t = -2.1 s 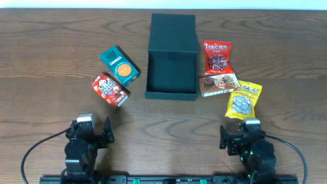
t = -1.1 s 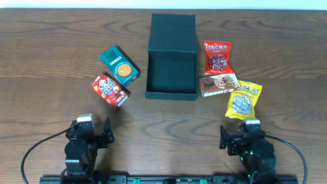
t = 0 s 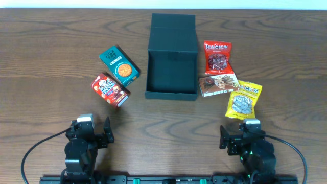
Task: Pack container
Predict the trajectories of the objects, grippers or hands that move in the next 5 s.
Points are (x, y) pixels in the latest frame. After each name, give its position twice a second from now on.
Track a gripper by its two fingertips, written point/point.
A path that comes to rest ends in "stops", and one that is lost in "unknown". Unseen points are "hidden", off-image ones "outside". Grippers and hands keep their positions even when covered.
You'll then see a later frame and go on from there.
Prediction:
robot's left gripper: (82, 120)/(108, 118) (83, 120)/(108, 118) (107, 123)/(121, 116) (95, 101)/(108, 95) (92, 61)/(111, 49) (109, 44)/(128, 31) (111, 68)/(126, 52) (113, 74)/(127, 59) (111, 75)/(127, 61) (110, 73)/(126, 60) (111, 72)/(125, 62)

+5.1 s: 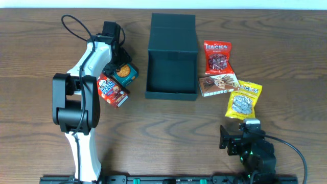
teal Chunkies cookie box: (119, 65) (127, 58) (148, 54) (173, 66) (183, 74) (183, 75) stops
robot's left gripper: (111, 71)/(125, 62) (114, 60)/(128, 53) (156, 51)/(173, 50) (175, 61)/(192, 62) (174, 71)/(196, 72) (163, 69)/(184, 71) (158, 70)/(160, 70) (173, 80)/(173, 80) (171, 82)/(171, 82) (161, 52)/(162, 52) (134, 53)/(134, 53)
robot's right gripper: (222, 126)/(247, 125) (222, 126)/(247, 125) (222, 126)/(247, 125) (222, 126)/(247, 125) (222, 126)/(247, 125) (222, 126)/(247, 125) (222, 126)/(247, 125) (222, 126)/(247, 125) (222, 126)/(247, 125) (222, 126)/(247, 125) (223, 111)/(245, 114)

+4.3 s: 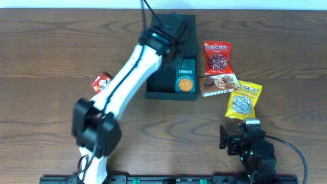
brown Pocky box: (219, 85) (219, 85) (219, 85) (219, 85) (219, 85) (219, 85) (219, 85) (219, 85) (219, 82) (217, 76) (214, 72)
red Hacks candy bag: (218, 57) (218, 57) (218, 57) (218, 57) (218, 57) (218, 57) (218, 57) (218, 57) (217, 56) (216, 52) (214, 50)
robot's left gripper: (171, 61)/(171, 61) (144, 52)/(144, 52) (128, 51)/(129, 51) (127, 51)/(130, 51) (127, 50)/(131, 49) (127, 50)/(131, 49) (127, 49)/(132, 48) (126, 48)/(133, 47) (126, 48)/(133, 47) (119, 47)/(126, 46) (118, 48)/(124, 47)
robot's right gripper: (222, 126)/(247, 125) (222, 122)/(247, 121) (228, 107)/(239, 116) (231, 104)/(237, 115) (221, 97)/(227, 112) (212, 90)/(219, 106) (214, 83)/(220, 98) (212, 82)/(217, 96) (212, 82)/(215, 90) (212, 75)/(213, 78) (202, 57)/(203, 58)

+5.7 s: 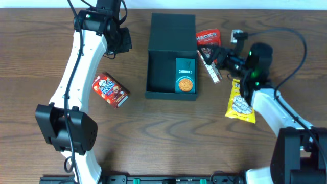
brown Pocky box: (210, 66) (210, 66) (210, 66) (210, 66) (210, 66) (210, 66) (209, 66) (210, 63) (210, 55) (208, 42) (199, 37)
robot's left gripper: (118, 48)/(124, 47) (118, 48)/(124, 47) (118, 47)/(125, 46) (117, 48)/(125, 46) (117, 47)/(125, 46) (117, 47)/(125, 45) (117, 47)/(125, 45) (117, 47)/(125, 45) (117, 47)/(125, 45) (117, 47)/(125, 45) (107, 51)/(114, 49)
robot's right gripper: (199, 45)/(212, 48) (208, 43)/(229, 43) (198, 56)/(222, 50) (200, 69)/(224, 61) (205, 72)/(224, 66) (205, 70)/(220, 65) (207, 69)/(217, 66) (208, 67)/(216, 64) (209, 55)/(214, 53) (209, 45)/(214, 44) (196, 33)/(199, 33)

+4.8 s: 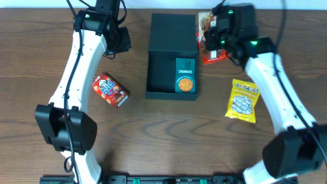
brown Pocky box: (207, 35) (188, 41) (167, 60) (161, 72) (161, 70) (159, 70) (155, 73) stops
robot's left gripper: (115, 48)/(123, 47) (96, 53)/(103, 50) (94, 53)/(101, 50) stops
robot's right gripper: (205, 32)/(208, 32) (186, 40)/(188, 41) (166, 59)/(168, 60) (160, 69)/(162, 70) (160, 67)/(162, 69) (158, 68)/(161, 69) (153, 68)/(166, 74) (160, 71)/(170, 75) (158, 64)/(158, 64) (155, 69)/(155, 69) (153, 70)/(153, 70)

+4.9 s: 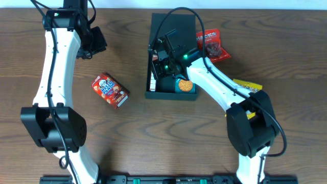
brown Pocky box: (154, 73) (155, 73) (161, 76) stops
red Hacks candy bag: (212, 47) (212, 47) (212, 47) (212, 47) (212, 47) (212, 47) (211, 46) (211, 46) (212, 39) (204, 34) (199, 34)
robot's right gripper: (152, 70)/(152, 70) (155, 73)/(155, 73) (170, 76)/(170, 76) (182, 59)/(182, 59) (221, 36)/(232, 38) (213, 43)/(228, 45) (217, 46)/(218, 46) (217, 44)/(217, 44) (217, 36)/(217, 36) (210, 22)/(210, 22) (203, 34)/(203, 34)

